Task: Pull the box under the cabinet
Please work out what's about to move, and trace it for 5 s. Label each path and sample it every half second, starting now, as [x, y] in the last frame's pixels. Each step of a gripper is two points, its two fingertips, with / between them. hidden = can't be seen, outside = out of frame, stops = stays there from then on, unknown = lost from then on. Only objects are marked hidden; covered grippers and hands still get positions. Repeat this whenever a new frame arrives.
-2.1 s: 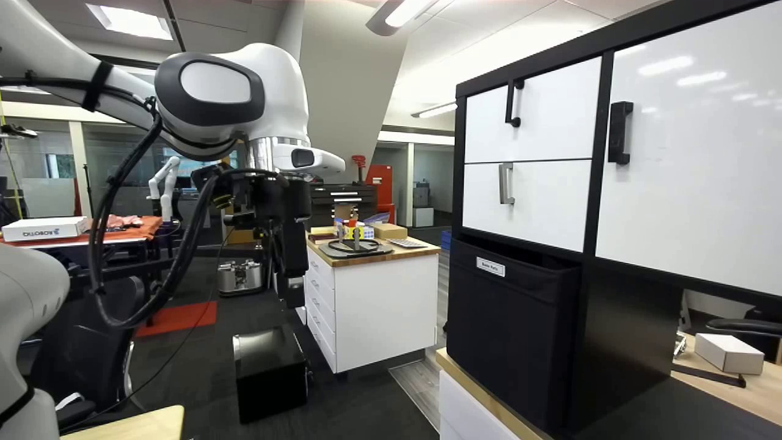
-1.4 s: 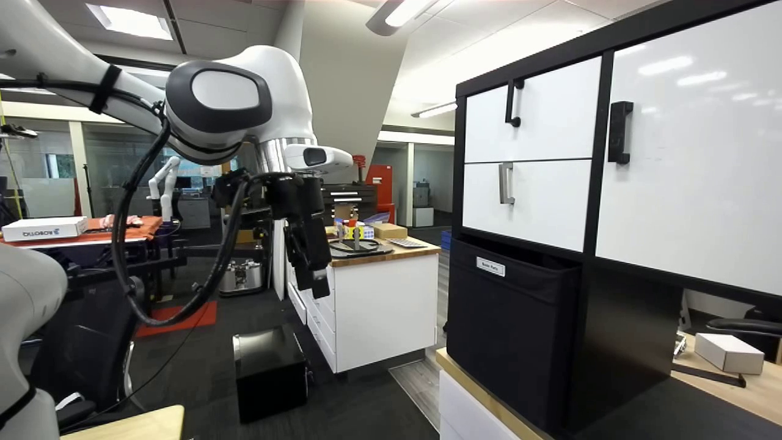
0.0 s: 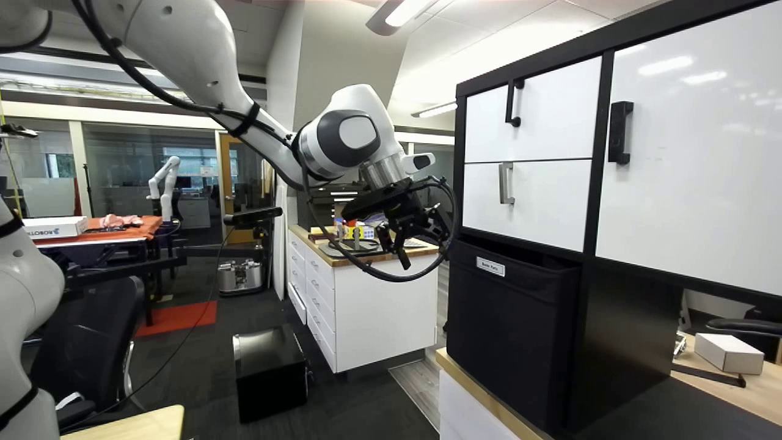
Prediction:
gripper: [447, 258]/[409, 267] [459, 259]/[421, 269] [459, 259]/[421, 268] [459, 258]/[422, 268] [469, 245]/[433, 258] [482, 227]/[448, 247] [485, 232]/[454, 254] [487, 254]/[456, 273] [488, 261]/[464, 277] [484, 265]/[474, 273] [478, 268]/[471, 273]

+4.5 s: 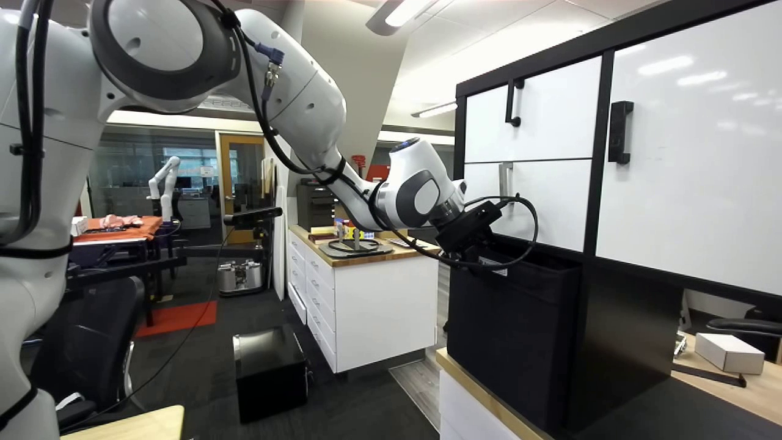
black fabric storage box: [511, 332] [509, 334] [507, 335] [505, 337] [501, 339] [498, 340] [496, 342] stops
gripper: [485, 265]/[473, 273] [478, 268]/[472, 273] [467, 271]/[462, 275] [455, 273]/[449, 277] [446, 275]/[440, 280] [440, 278]/[434, 282] [431, 278]/[425, 282] [426, 278]/[420, 282] [425, 279]/[418, 282] [421, 280]/[414, 284] [426, 271]/[409, 282]

